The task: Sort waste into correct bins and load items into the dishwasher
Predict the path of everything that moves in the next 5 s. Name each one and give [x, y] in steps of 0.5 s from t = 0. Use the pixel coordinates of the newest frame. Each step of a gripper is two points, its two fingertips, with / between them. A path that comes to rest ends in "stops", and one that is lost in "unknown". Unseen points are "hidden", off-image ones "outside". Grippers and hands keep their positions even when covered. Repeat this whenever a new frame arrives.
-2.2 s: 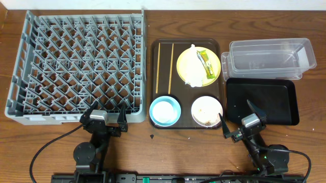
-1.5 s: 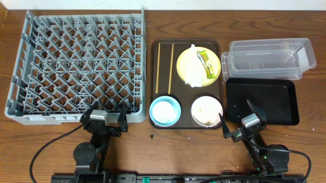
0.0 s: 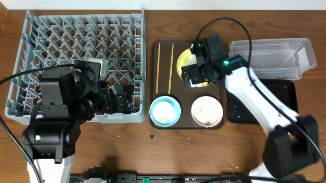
white paper napkin: [193, 67] [218, 60] [243, 54] [257, 57] [264, 65] stops
yellow-green snack wrapper: hidden hidden [206, 64] hidden hidden hidden hidden [252, 63] [251, 60] [251, 58] [252, 57]
white cup: [164, 111] [164, 111] [164, 111] [164, 111] [164, 111] [164, 111] [164, 111] [164, 111] [164, 110] [164, 110] [170, 96]
robot's right gripper: [182, 76]/[204, 71] [192, 74]/[199, 74] [226, 51]/[226, 51] [250, 36]/[261, 48] [190, 60]/[207, 57] [205, 64]/[207, 63] [241, 43]/[241, 43] [249, 47]/[264, 58] [193, 78]/[207, 77] [167, 107]/[175, 103] [181, 93]/[181, 93]

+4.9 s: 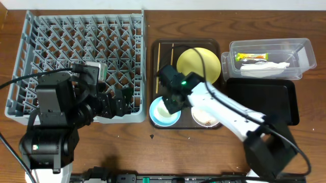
white cup: [165, 109] [174, 78] [161, 94] [155, 95] [151, 88] [151, 84] hidden [86, 104] hidden hidden hidden
robot's left gripper: [106, 85]/[132, 89] [142, 81]/[153, 92] [150, 90]/[153, 101] [153, 92]/[157, 106] [155, 93]/[157, 103] [126, 95]/[141, 95] [68, 106]/[84, 97] [71, 108]/[92, 95] [88, 89]/[111, 81] [125, 93]/[149, 98] [88, 98]/[119, 93]
robot's right gripper: [176, 103]/[176, 103] [177, 68]/[177, 68] [163, 82]/[163, 82] [156, 80]/[156, 80] [157, 79]/[157, 79] [172, 81]/[181, 73] [168, 104]/[183, 94] [169, 105]/[184, 94] [179, 90]/[196, 85] [198, 95]/[211, 94] [191, 112]/[194, 112]

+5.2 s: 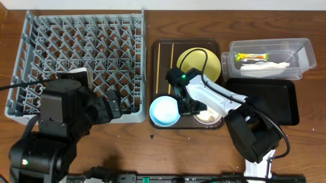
pinkish white bowl: [207, 109] [222, 95] [251, 91] [250, 90] [249, 91] [245, 94] [232, 98] [210, 101] [202, 103] stops
rice leftovers: [207, 111] [222, 97] [257, 107] [254, 108] stops
robot's left gripper: [87, 99]/[118, 93] [87, 99]/[118, 93] [87, 99]/[118, 93] [87, 99]/[118, 93] [87, 99]/[118, 93] [87, 99]/[118, 93] [87, 99]/[118, 93] [87, 99]/[118, 93] [100, 91]/[130, 88] [160, 74]/[183, 77] [167, 78]/[174, 80]
robot's right gripper: [194, 113]/[194, 113] [209, 92]/[209, 92] [244, 86]/[244, 86] [247, 86]/[247, 86] [247, 86]/[247, 86] [245, 90]/[245, 90] [210, 101]/[210, 101] [188, 112]/[198, 107] [187, 76]/[206, 77] [219, 76]/[237, 82] [218, 78]/[236, 84]

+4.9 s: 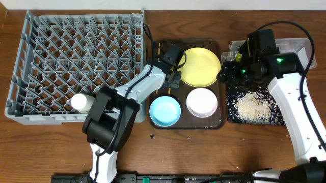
wooden chopstick: [171, 69] [170, 69] [158, 49] [137, 63] [139, 73] stops
wooden chopstick: [158, 68] [158, 68] [158, 68] [158, 68] [158, 68] [158, 68] [162, 68] [167, 68] [147, 69] [138, 73] [139, 76]
robot's left gripper: [166, 79]/[175, 80] [168, 79]/[170, 79] [154, 62]/[155, 63] [134, 72]/[135, 72] [146, 63]/[154, 64] [158, 69]/[165, 70] [163, 72]/[168, 73] [167, 75]/[168, 75] [136, 64]/[137, 64] [130, 75]/[137, 75] [163, 76]/[177, 79]
robot's right gripper: [218, 77]/[237, 83] [218, 78]/[236, 84] [218, 79]/[236, 84] [218, 79]/[236, 84] [218, 79]/[236, 84] [218, 79]/[236, 84] [218, 79]/[236, 84] [218, 79]/[236, 84] [218, 79]/[236, 85] [218, 79]/[237, 85] [239, 74]/[257, 83]

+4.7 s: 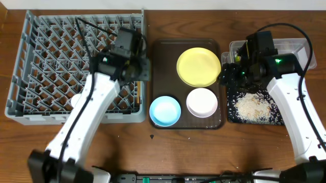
pinkish white bowl: [202, 103] [202, 103] [201, 101] [200, 100] hidden [97, 61] [106, 63] [113, 69] [117, 70] stops
light blue bowl: [165, 111] [165, 111] [164, 112] [164, 113] [164, 113] [164, 113] [164, 113] [164, 113] [164, 113] [168, 112] [178, 110]
robot's left gripper: [137, 70]/[148, 70] [180, 85]/[193, 89] [189, 101]/[190, 101] [176, 83]/[177, 83] [88, 63]/[89, 63] [84, 60]/[85, 61] [96, 59]/[98, 59] [110, 63]/[118, 66] [143, 78]/[149, 80] [167, 108]/[168, 108] [194, 115]/[195, 115]
robot's right gripper: [218, 79]/[237, 85] [245, 72]/[268, 86] stops

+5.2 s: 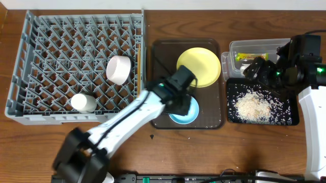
light blue bowl: [183, 109] [183, 109] hidden hidden [68, 61] [65, 63] [68, 62] [75, 63] [86, 67] [91, 70] [91, 70]
robot's left gripper: [180, 107]/[186, 109] [161, 108]/[172, 109] [164, 112]/[165, 112] [93, 64]/[94, 64] [60, 59]/[61, 59] [57, 59]/[57, 59] [60, 61]/[60, 61] [70, 61]/[74, 62] [85, 59]/[94, 62] [115, 56]/[131, 59] [163, 73]/[177, 74]

